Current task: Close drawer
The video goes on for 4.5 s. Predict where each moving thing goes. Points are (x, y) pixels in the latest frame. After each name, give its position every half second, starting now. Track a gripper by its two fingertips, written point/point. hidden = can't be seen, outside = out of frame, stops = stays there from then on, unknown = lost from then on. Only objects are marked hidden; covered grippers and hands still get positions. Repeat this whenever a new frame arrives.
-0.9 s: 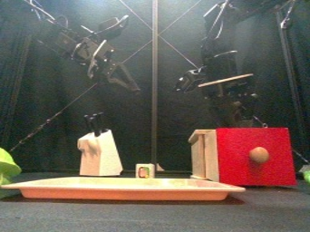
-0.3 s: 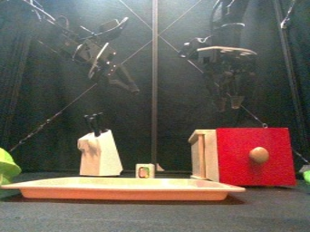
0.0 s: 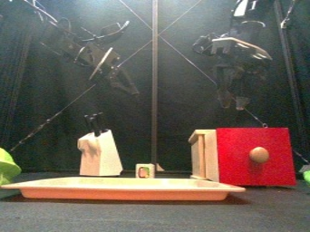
red drawer with wooden knob: (250, 156) (250, 156) (250, 156) (250, 156) (250, 156) (250, 156) (243, 155) (238, 156) (235, 157) (235, 157)
left gripper: (138, 92)/(135, 94) (157, 94)/(154, 96) (198, 89)/(194, 93) (204, 116)/(201, 119) (206, 132)/(203, 134) (204, 132)/(201, 134) stops
right gripper: (226, 108)/(240, 109) (236, 106)/(240, 108) (248, 114)/(252, 115) (258, 121)/(262, 122) (261, 133)/(264, 135) (261, 137)/(265, 139) (248, 136)/(252, 138) (237, 133)/(240, 134) (235, 136)/(238, 138) (234, 137)/(237, 139)

